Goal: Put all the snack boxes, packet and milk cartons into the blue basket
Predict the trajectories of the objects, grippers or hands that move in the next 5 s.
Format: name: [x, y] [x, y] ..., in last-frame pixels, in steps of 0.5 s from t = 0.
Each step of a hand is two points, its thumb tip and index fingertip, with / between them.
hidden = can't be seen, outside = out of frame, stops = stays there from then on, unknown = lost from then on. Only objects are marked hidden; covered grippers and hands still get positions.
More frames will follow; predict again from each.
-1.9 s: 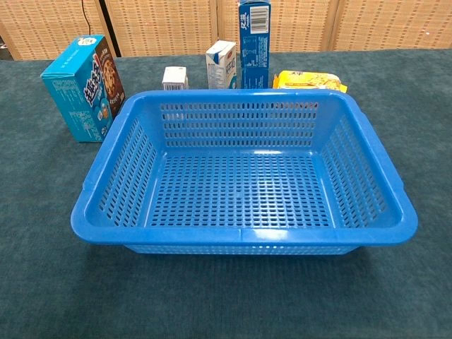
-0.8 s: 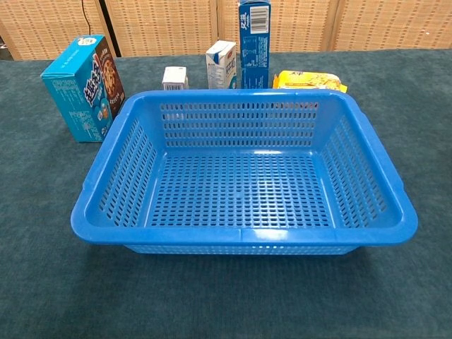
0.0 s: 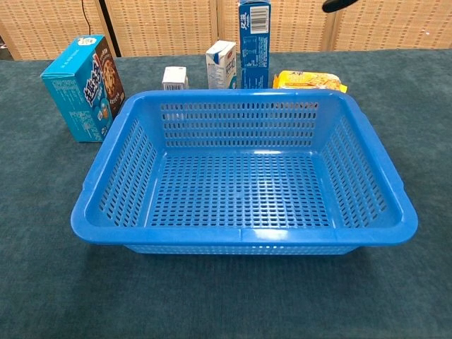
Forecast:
long blue Oreo box: [254, 54] [254, 54] [254, 53] [251, 25] [268, 4] [306, 57] [312, 103] [262, 161] [223, 181] [219, 178] [219, 178]
blue plastic basket: [244, 169] [244, 169] [244, 169] [244, 169] [244, 169] [244, 169] [251, 169] [255, 169] stops
right robot hand: [325, 8]/[297, 0] [270, 23]/[247, 0] [249, 26]/[250, 5] outside outside [328, 75]/[276, 42] [315, 108]/[265, 76] [275, 145]/[190, 77] [260, 98]/[175, 16] [330, 17]/[280, 0] [314, 42]/[283, 0]

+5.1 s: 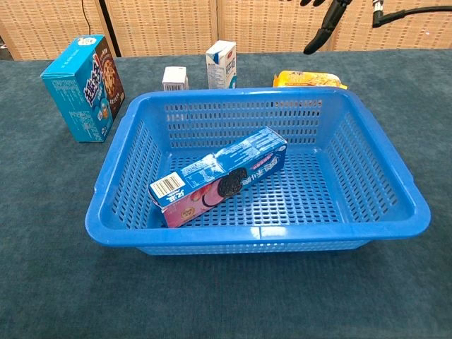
yellow cracker packet: [309, 90] [309, 90] [309, 90] [310, 81] [321, 45] [313, 64] [302, 115] [301, 169] [280, 168] [268, 194] [268, 194]
right robot hand: [306, 52]/[278, 0] [306, 83]/[284, 39] [309, 94]/[286, 64] [306, 82]/[288, 60] [313, 54]/[292, 17] [312, 81]/[270, 34] [307, 138]/[254, 92] [316, 195]/[243, 145] [310, 182]/[217, 96] [337, 160]/[242, 60] outside

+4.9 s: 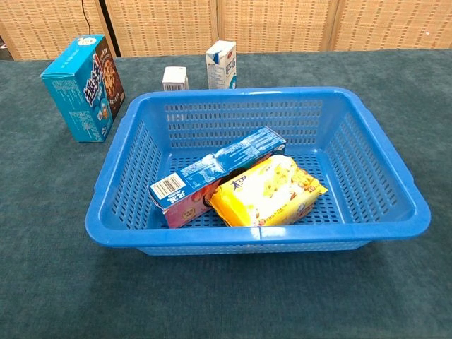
turquoise and brown cookie box: [85, 88] [85, 88] [85, 88] [85, 88] [84, 84] [77, 63] [130, 24] [197, 20] [266, 69] [298, 119] [308, 169]
left robot hand: outside outside [10, 67]/[66, 16] [29, 73]/[89, 35] [48, 82]/[109, 56] [32, 47]/[83, 35] outside outside [195, 60]/[259, 17] [231, 94]/[301, 26] [192, 90]/[258, 0]

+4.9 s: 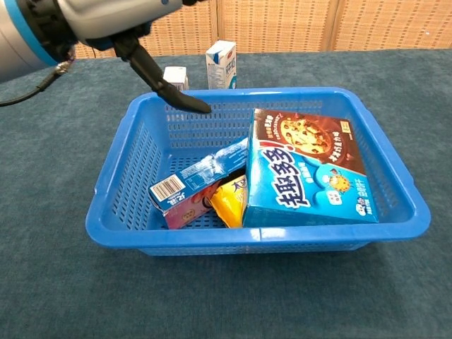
small white and purple carton: [176, 92] [176, 92] [176, 92] [176, 92] [176, 92] [176, 92] [177, 87] [172, 54] [175, 48] [174, 78] [179, 143]
left robot hand: [208, 109]/[279, 0] [124, 10]/[177, 0] [139, 32]/[179, 0] [145, 64]/[172, 17] [150, 90]/[171, 40] [157, 96]/[182, 54] [161, 91]/[185, 62] [159, 60]/[181, 24] [156, 54]/[190, 14] [152, 83]/[194, 45] [147, 70]/[194, 5]

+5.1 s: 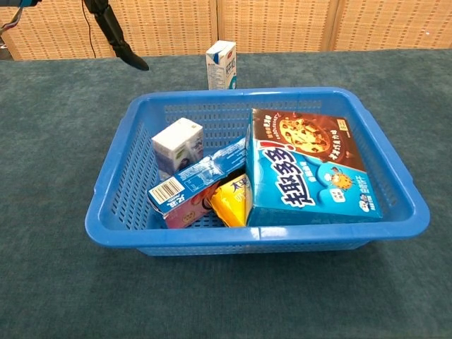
white and blue milk carton: [222, 71] [222, 71] [222, 71] [222, 71] [222, 72] [230, 52] [241, 27] [184, 29] [165, 89] [175, 145] [203, 186]
left robot hand: [147, 69]/[194, 0] [164, 37]/[198, 0] [196, 57]/[228, 7] [211, 70]/[240, 27] [218, 71]/[239, 49] [227, 50]/[245, 32] [230, 20]/[255, 6] [162, 21]/[203, 0] [136, 85]/[193, 58] [138, 139]/[217, 89] [110, 96]/[198, 39]

